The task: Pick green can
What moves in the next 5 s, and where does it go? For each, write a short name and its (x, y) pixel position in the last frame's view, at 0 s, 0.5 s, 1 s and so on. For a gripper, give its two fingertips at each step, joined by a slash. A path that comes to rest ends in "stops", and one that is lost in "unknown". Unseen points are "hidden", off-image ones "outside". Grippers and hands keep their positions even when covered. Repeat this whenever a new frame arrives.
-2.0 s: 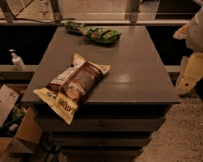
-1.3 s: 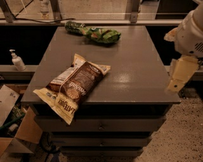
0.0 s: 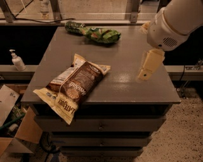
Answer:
robot gripper: (139, 81)/(141, 29) (129, 71)/(134, 24) (116, 59)/(125, 18) (103, 50)/(116, 14) (96, 45)/(108, 12) (93, 44)/(105, 12) (89, 45)/(101, 15) (85, 42)/(96, 16) (81, 39)/(91, 15) (75, 37)/(86, 16) (69, 37)/(79, 17)

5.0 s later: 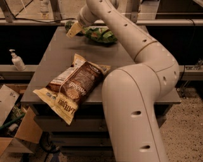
green can: (75, 28) (75, 28) (75, 28) (75, 28) (75, 28) (74, 28) (72, 28) (72, 26) (72, 25) (72, 22) (75, 19)
robot gripper: (69, 37)/(79, 17) (67, 38)/(78, 19) (66, 40)/(76, 21) (65, 41)/(75, 21) (65, 42)/(75, 22) (67, 42)/(76, 23) (71, 38)/(77, 25) (72, 35)/(77, 23) (73, 33)/(78, 21) (75, 30)/(79, 19) (78, 28)/(82, 15)

